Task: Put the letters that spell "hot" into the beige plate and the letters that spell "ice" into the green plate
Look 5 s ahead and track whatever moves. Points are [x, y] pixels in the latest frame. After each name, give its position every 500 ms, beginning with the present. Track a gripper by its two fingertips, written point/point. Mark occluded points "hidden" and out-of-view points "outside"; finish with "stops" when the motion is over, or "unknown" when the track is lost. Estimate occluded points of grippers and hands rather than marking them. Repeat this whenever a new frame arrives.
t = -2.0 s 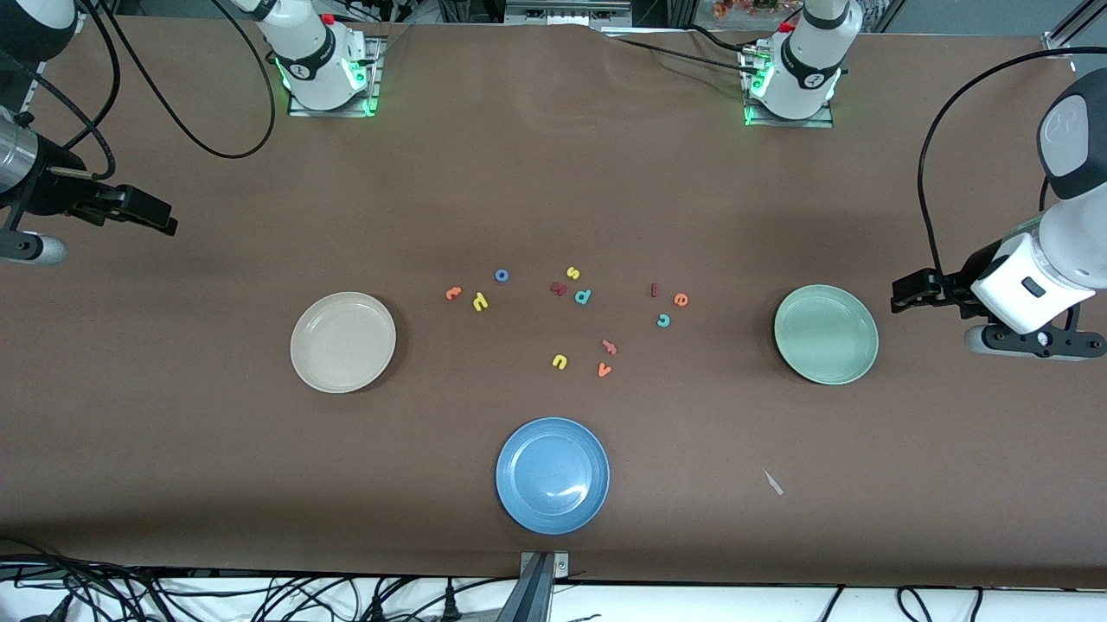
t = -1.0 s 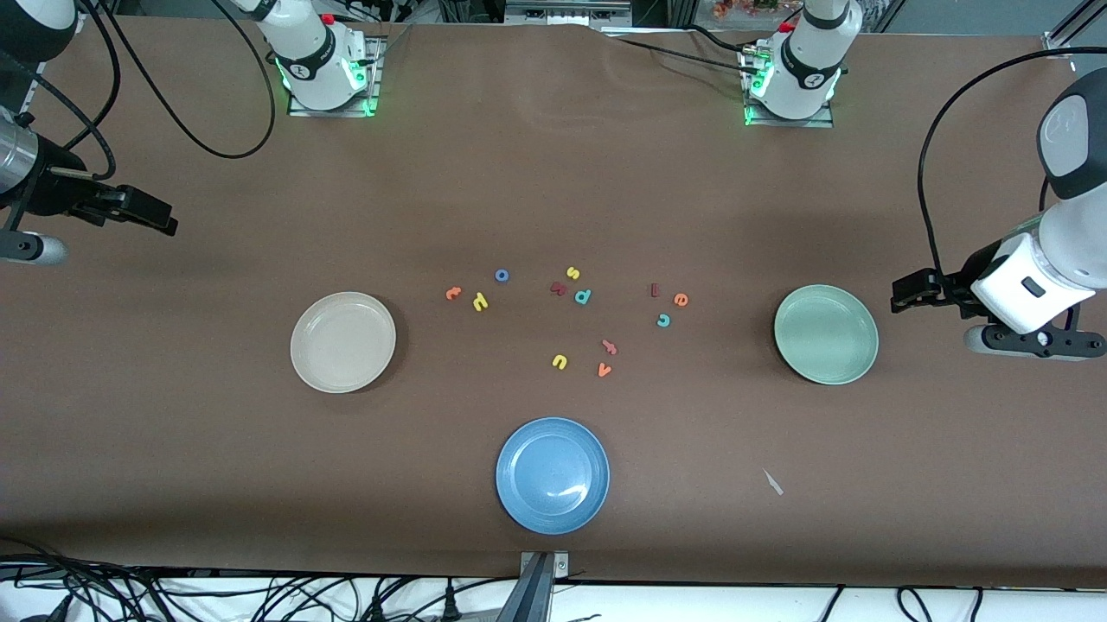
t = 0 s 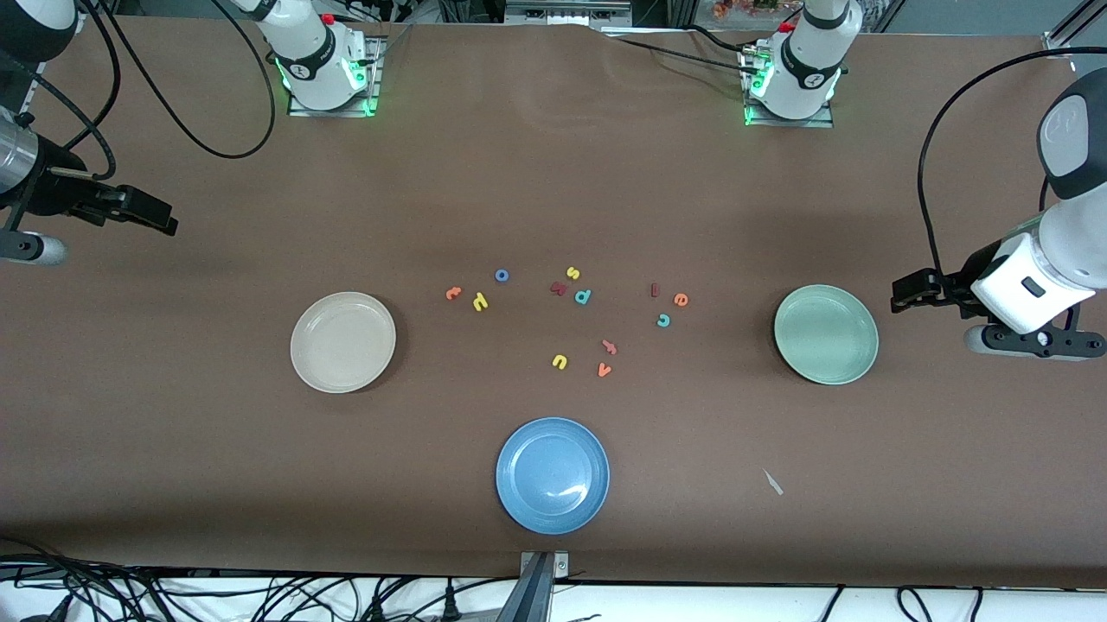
robot's left gripper: [895, 306]/[959, 311] [895, 306]/[959, 311] [895, 306]/[959, 311] [895, 306]/[959, 311] [898, 305]/[962, 312] [903, 305]/[967, 313] [922, 302]/[987, 312] [905, 314]/[963, 321] [781, 324]/[833, 321] [719, 317]/[763, 310] [688, 311]/[722, 304]
robot's right gripper: [108, 220]/[172, 229] [108, 221]/[172, 229] [110, 225]/[174, 234] [111, 225]/[174, 234] [115, 227]/[177, 232] [236, 250]/[294, 249] [323, 285]/[377, 291] [374, 298]/[421, 311] [399, 302]/[441, 318] [412, 298]/[452, 317] [426, 284]/[461, 306]

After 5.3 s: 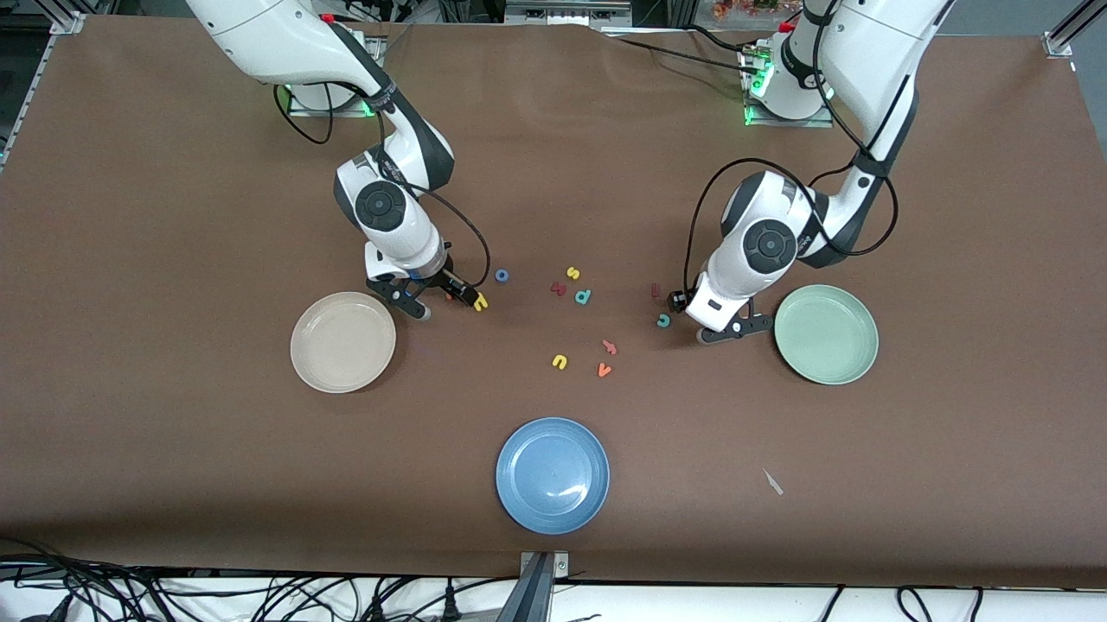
orange letter t: [453, 292] [453, 292] [453, 292] [419, 295] [377, 299] [343, 303] [347, 308] stops
robot's left gripper: [677, 308]/[708, 301] [669, 303]/[694, 296] [668, 304]/[687, 298] [671, 304]/[683, 300] [724, 296]/[738, 293] [831, 306]/[846, 306] [829, 316]/[847, 317] [807, 323]/[856, 327] [742, 312]/[787, 304] [691, 310]/[730, 298] [660, 306]/[694, 292]
robot's right gripper: [434, 280]/[468, 302] [438, 279]/[471, 300] [448, 287]/[466, 298] [451, 294]/[458, 298] [370, 293]/[379, 297] [341, 300]/[354, 304] [350, 298]/[380, 309] [427, 300]/[453, 315] [459, 306]/[482, 324] [467, 301]/[488, 322] [470, 299]/[490, 320]

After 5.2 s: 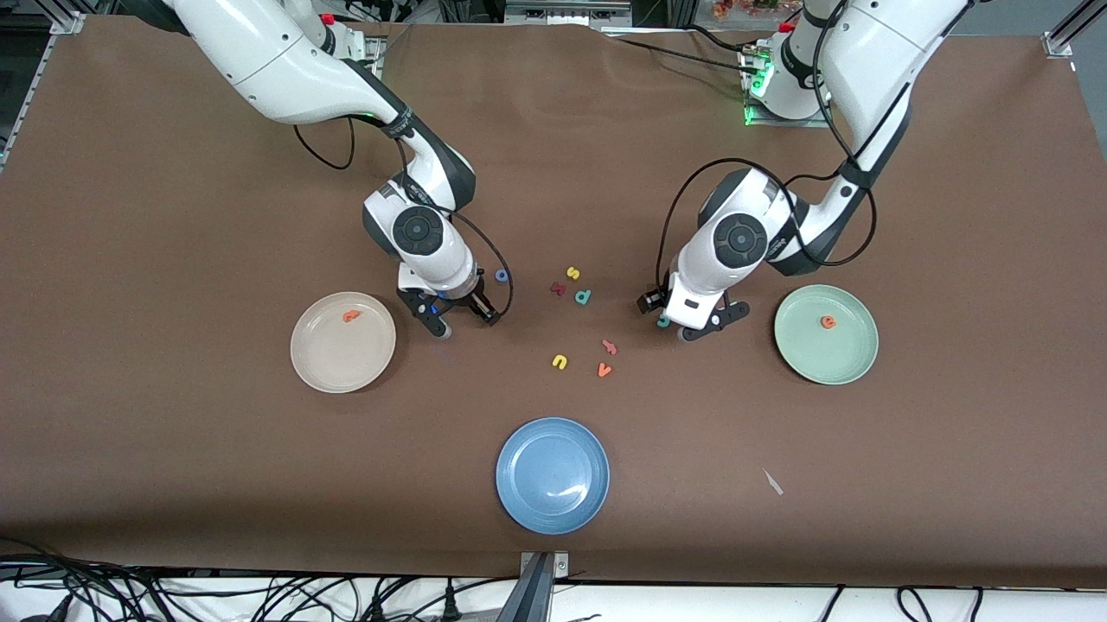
robot's left gripper: [647, 306]/[680, 291] [642, 297]/[669, 285] [642, 296]/[664, 286] [644, 293]/[656, 288] [650, 291]/[653, 289] [731, 301]/[734, 300] [820, 312]/[824, 312] [805, 322]/[827, 321] [748, 323]/[793, 314] [674, 324]/[709, 304] [657, 331]/[684, 309]
robot's right gripper: [471, 298]/[491, 319] [478, 304]/[486, 313] [456, 313]/[465, 322] [394, 313]/[405, 320] [362, 316]/[375, 323] [360, 311]/[382, 323] [431, 287]/[452, 303] [485, 272]/[505, 291] [497, 267]/[516, 285] [497, 269]/[514, 285] [496, 279]/[505, 288]

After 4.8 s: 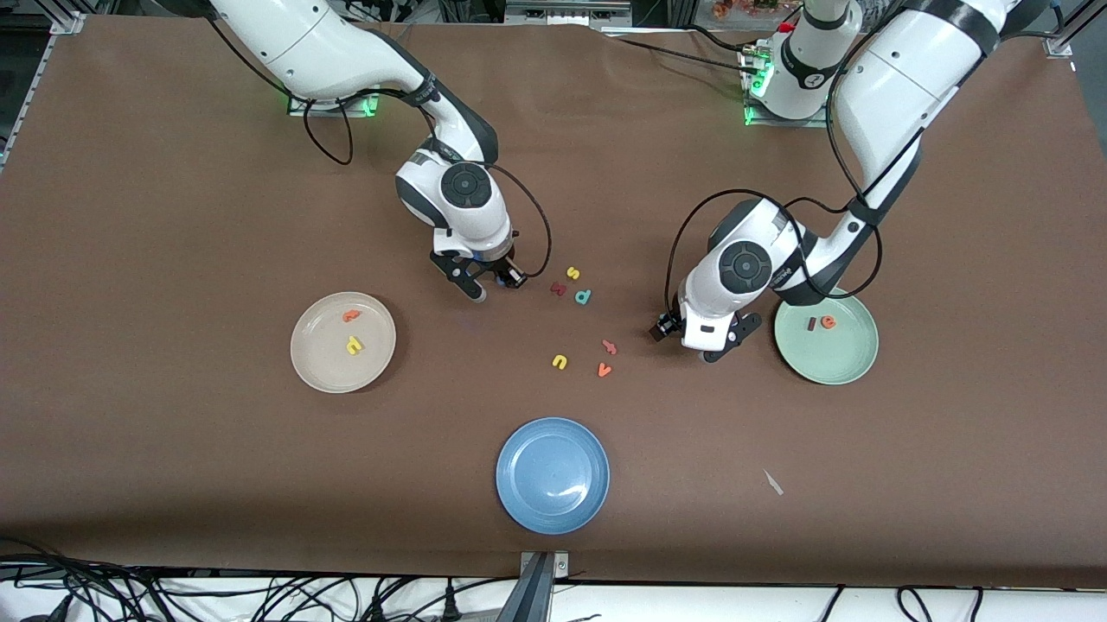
blue letter o: [502, 275] hidden hidden hidden hidden [374, 354] stops
robot's left gripper: [659, 330]/[688, 308] [654, 326]/[674, 308] [652, 322]/[665, 311] [659, 323]/[668, 315] [725, 310]/[736, 304] [802, 314]/[814, 311] [781, 321]/[801, 317] [802, 330]/[851, 322] [876, 309]/[937, 305] [908, 291]/[978, 292] [915, 282]/[982, 281]
robot's right gripper: [501, 275]/[509, 283] [462, 293]/[471, 302] [396, 303]/[408, 311] [361, 308]/[373, 315] [352, 301]/[384, 318] [342, 297]/[384, 320] [316, 279]/[362, 305] [243, 254]/[296, 276] [139, 223]/[201, 236] [110, 220]/[175, 231] [109, 217]/[174, 228]

